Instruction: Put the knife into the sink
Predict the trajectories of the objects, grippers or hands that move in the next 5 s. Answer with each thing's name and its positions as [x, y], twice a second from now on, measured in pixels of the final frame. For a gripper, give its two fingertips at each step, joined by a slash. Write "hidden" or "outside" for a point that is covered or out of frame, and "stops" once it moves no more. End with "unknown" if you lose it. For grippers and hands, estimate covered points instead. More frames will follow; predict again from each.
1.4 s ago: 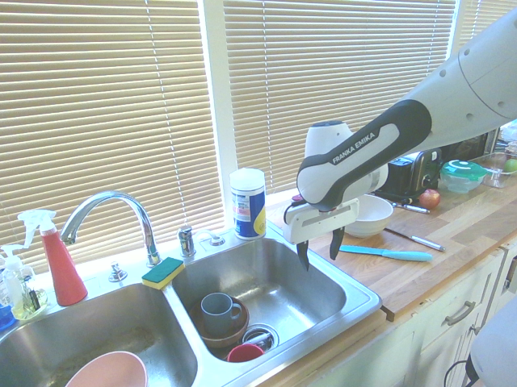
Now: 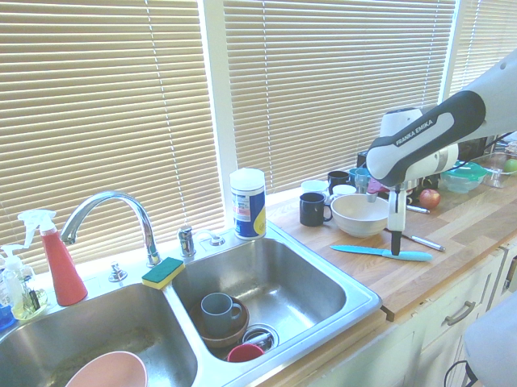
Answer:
blue knife: [382, 252] [382, 252] [382, 252] [382, 253] [381, 256] [381, 256] [377, 248] [364, 224] [333, 214] [293, 242] [272, 275]
white robot gripper with black fingers: [395, 256]/[396, 244] [392, 262]/[394, 249] [389, 269]/[392, 254] [389, 268]/[393, 255] [391, 264]/[393, 257] [390, 263]/[392, 258] [386, 255]/[388, 250] [372, 230]/[376, 225] [336, 221]/[343, 217] [293, 248]/[302, 244] [269, 278]/[277, 274]

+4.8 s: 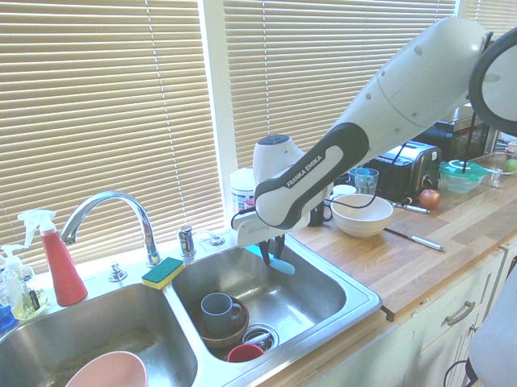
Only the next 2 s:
blue knife: [269, 259] [276, 296] [277, 311] [275, 322] [274, 326]
white robot gripper with black fingers: [267, 264]/[277, 260] [271, 297]/[279, 293] [271, 311]/[279, 307] [273, 325]/[281, 322] [273, 331]/[281, 328]

